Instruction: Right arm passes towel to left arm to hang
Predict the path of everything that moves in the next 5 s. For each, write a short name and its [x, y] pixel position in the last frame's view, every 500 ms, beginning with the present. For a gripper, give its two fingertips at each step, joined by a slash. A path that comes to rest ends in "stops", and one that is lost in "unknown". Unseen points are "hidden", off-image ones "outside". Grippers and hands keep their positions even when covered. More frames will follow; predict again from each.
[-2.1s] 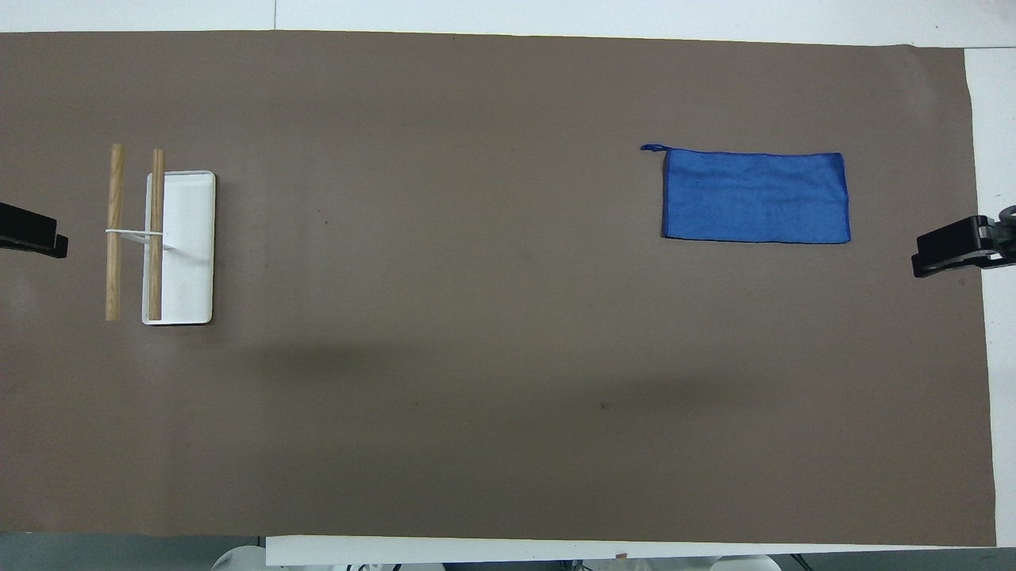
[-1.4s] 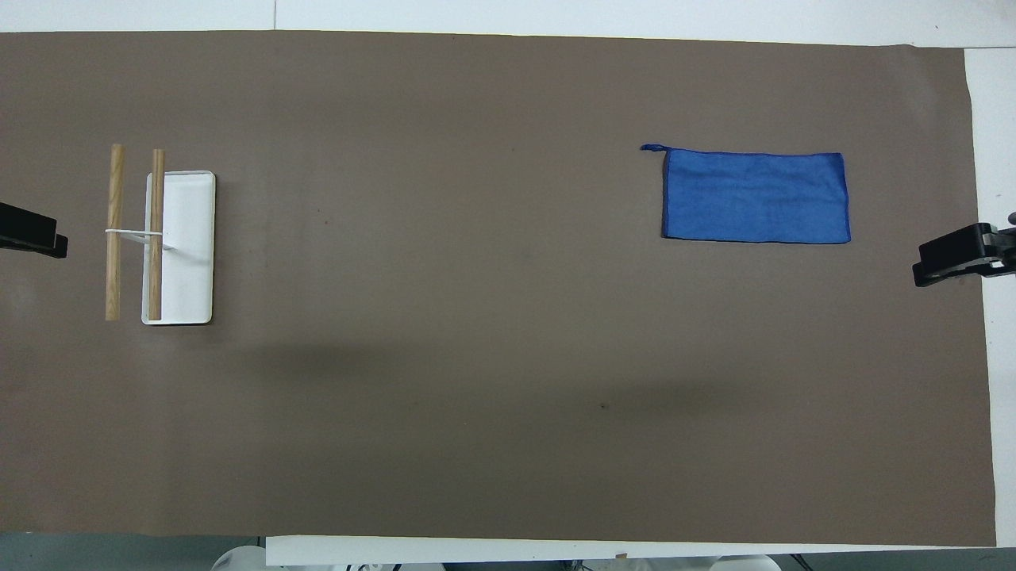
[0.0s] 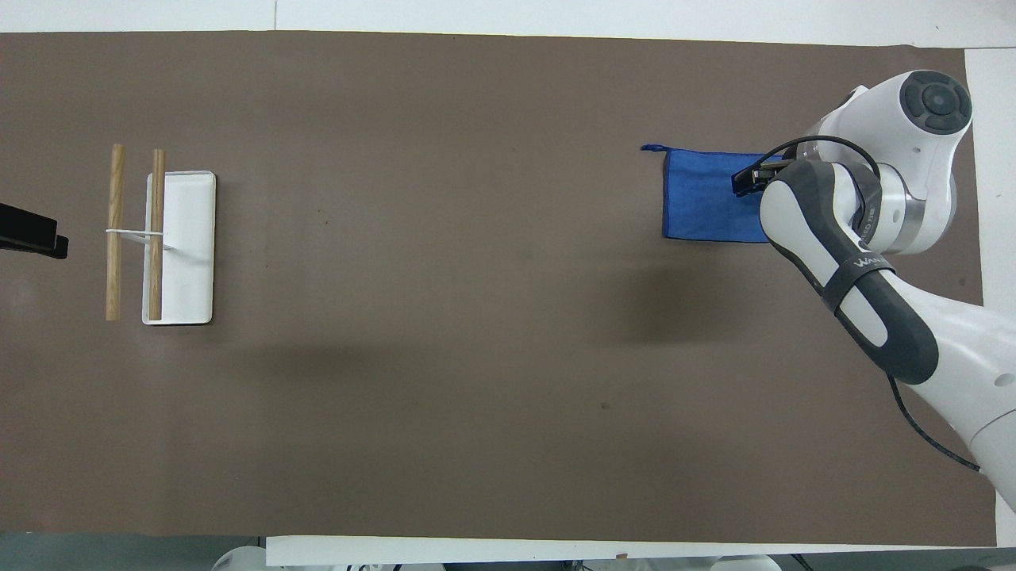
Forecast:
blue towel: [756, 197] [756, 197] [751, 199] [737, 203] [683, 213] [552, 245] [475, 256] [463, 250] stops
robot's left gripper: [53, 245]/outside [53, 245]/outside [53, 245]/outside [54, 281]/outside [128, 263]/[41, 307] [283, 220]/[238, 289] [364, 224]/[347, 294] [392, 218]/[379, 283] [413, 222]/[403, 271] [411, 242]/[409, 253] [409, 245]/[408, 247]
robot's right gripper: [791, 187]/[737, 191] [786, 200]/[737, 203] [767, 202]/[754, 203] [764, 199]/[759, 200] [698, 198]/[693, 196] [564, 218]/[560, 213] [504, 219]/[501, 212] [486, 217]/[483, 210] stops

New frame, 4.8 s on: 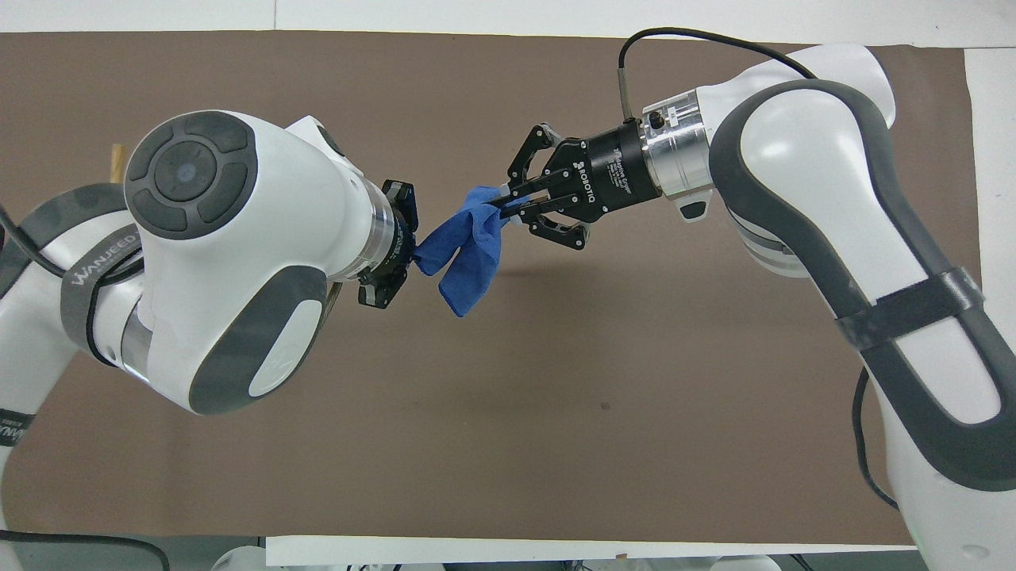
blue towel: [463, 249] [463, 269] [391, 264] [264, 264] [212, 238] [176, 206] [132, 181] [117, 183] [111, 177] [110, 172] [112, 163]
robot's left gripper: [410, 246]/[409, 248] [393, 240]/[392, 242] [330, 235]/[329, 237] [212, 237]/[211, 238] [136, 212]/[135, 213] [90, 155]/[88, 157] outside outside outside outside outside
robot's right gripper: [487, 216]/[484, 209] [509, 238]/[483, 194] [667, 200]/[608, 178] [909, 170]/[823, 168] outside/[932, 233] [1012, 231]/[913, 228] [999, 240]/[903, 237] [1002, 243]/[905, 239] outside/[931, 239] outside/[933, 240] outside/[954, 244]

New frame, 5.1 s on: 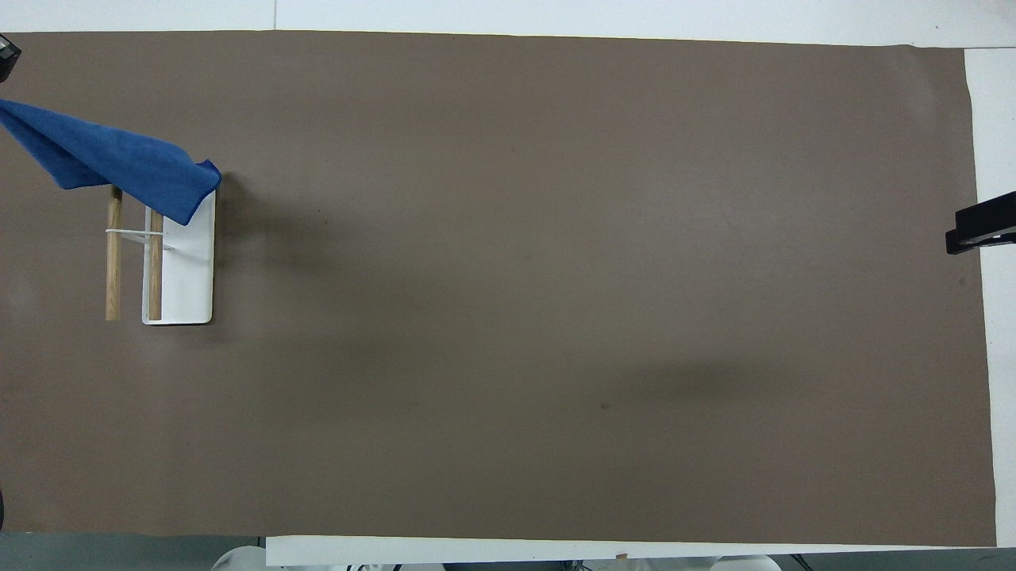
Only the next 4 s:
blue towel: [113, 160] [111, 159] [119, 172] [122, 176] [143, 178] [156, 178] stops
robot's left gripper: outside outside outside outside outside outside [56, 202]/outside [96, 248]/[4, 281] [55, 249]/outside

